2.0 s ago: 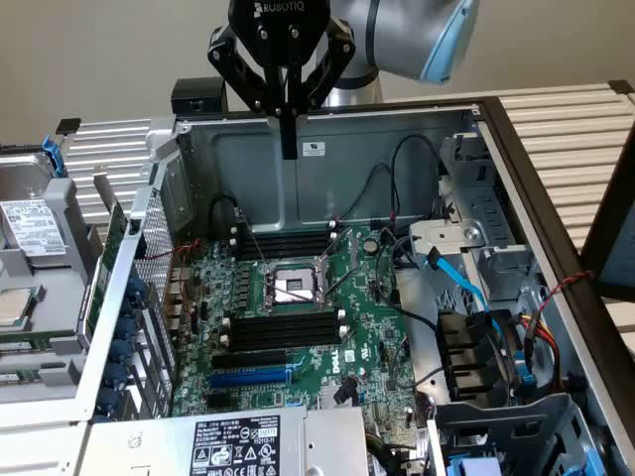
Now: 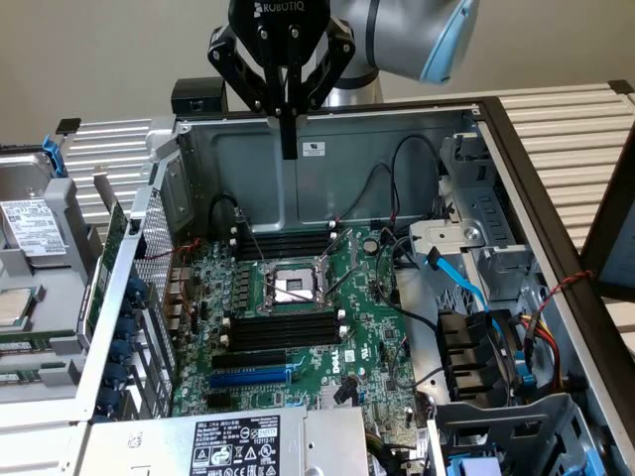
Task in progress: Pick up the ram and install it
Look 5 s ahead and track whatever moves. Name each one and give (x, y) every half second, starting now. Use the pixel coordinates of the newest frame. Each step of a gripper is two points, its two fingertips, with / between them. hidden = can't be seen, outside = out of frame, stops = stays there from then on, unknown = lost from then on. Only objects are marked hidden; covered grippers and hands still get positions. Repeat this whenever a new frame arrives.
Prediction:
black Robotiq gripper: (286, 159)/(294, 159) (281, 160)/(289, 159) (267, 161)/(275, 160) (249, 162)/(256, 162) (226, 164)/(234, 164) (203, 165)/(211, 164) (180, 167)/(188, 166) (156, 167)/(163, 166) (132, 168)/(140, 167) (108, 170)/(116, 169) (85, 171)/(93, 170)

